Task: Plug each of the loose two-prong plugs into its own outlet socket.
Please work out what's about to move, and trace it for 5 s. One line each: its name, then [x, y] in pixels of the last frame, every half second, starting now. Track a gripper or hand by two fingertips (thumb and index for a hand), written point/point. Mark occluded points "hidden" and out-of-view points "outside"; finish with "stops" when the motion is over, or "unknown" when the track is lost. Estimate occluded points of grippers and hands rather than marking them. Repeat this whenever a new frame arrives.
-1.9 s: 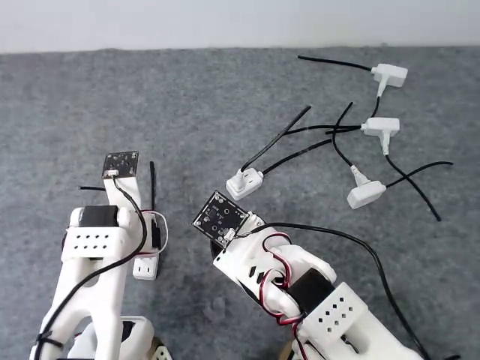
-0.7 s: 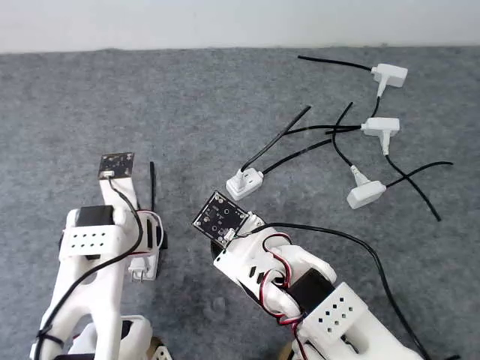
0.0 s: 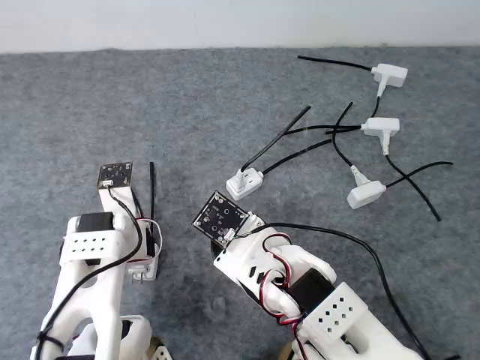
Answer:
white two-prong plug with black cord: [138, 265] [137, 265] [128, 250] [139, 262] [142, 264] [137, 246] [129, 232] [129, 232] [125, 233] [116, 226] [102, 233]
white outlet socket with black cord: [146, 259] [146, 259] [146, 259] [147, 256] [148, 255] [150, 250] stops
left gripper: [131, 256]/[145, 256] [130, 256]/[143, 256] [122, 240]/[135, 240] [133, 250]/[146, 251] [136, 252]/[149, 254] [132, 234]/[145, 236] [125, 220]/[138, 222] [125, 220]/[138, 222] [121, 220]/[134, 222] [112, 213]/[125, 215] [99, 219]/[112, 219]
right gripper: [212, 234]/[222, 223] [212, 234]/[222, 223] [212, 234]/[222, 223] [212, 234]/[222, 223] [211, 234]/[221, 222] [213, 248]/[225, 224] [234, 275]/[242, 258] [241, 279]/[249, 261] [245, 263]/[256, 249] [258, 255]/[271, 248] [264, 266]/[275, 261]

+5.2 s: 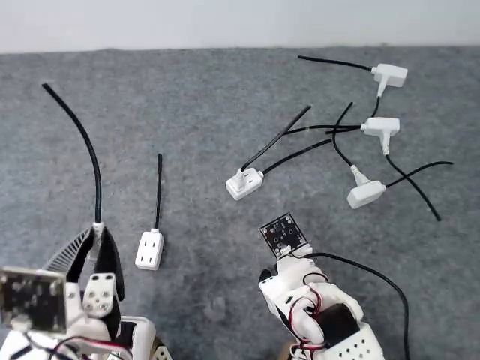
white two-prong plug with black cord: [95, 241] [95, 242] [116, 244] [136, 247] [153, 247] [161, 238] [169, 230] [172, 241] [167, 238] [213, 191] [407, 97]
white outlet socket with black cord: [150, 250] [150, 250] [151, 251] [151, 253] [154, 252] [164, 242] [173, 232] [174, 235] [179, 237] [228, 178] [411, 114]
left gripper: [92, 227]/[105, 227] [92, 227]/[105, 227] [98, 219]/[108, 220] [105, 211]/[112, 212] [109, 206]/[114, 207] [108, 206]/[114, 207] [108, 206]/[114, 207] [108, 206]/[114, 207] [107, 206]/[113, 207] [111, 208]/[116, 208] [109, 204]/[115, 204]
human hand: outside [143, 303]/[131, 211] [145, 284]/[138, 219] [148, 264]/[146, 228] [153, 250]/[156, 231] [161, 243]/[164, 224] [170, 236]/[172, 217] [156, 265]/[181, 214] [161, 255]/[182, 220] [206, 213]/[241, 164] [455, 156]/[475, 129]

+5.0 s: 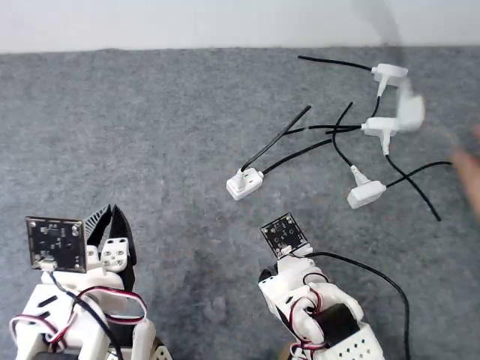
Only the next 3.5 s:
white two-prong plug with black cord: [407, 97] [402, 121] [398, 144] [397, 149] stops
white outlet socket with black cord: [411, 114] [425, 129] [440, 144] [443, 147] stops
left gripper: [109, 204]/[115, 204] [127, 214]/[133, 214] [144, 223]/[150, 224] [143, 232]/[149, 233] [139, 241]/[145, 242] [137, 245]/[143, 245] stops

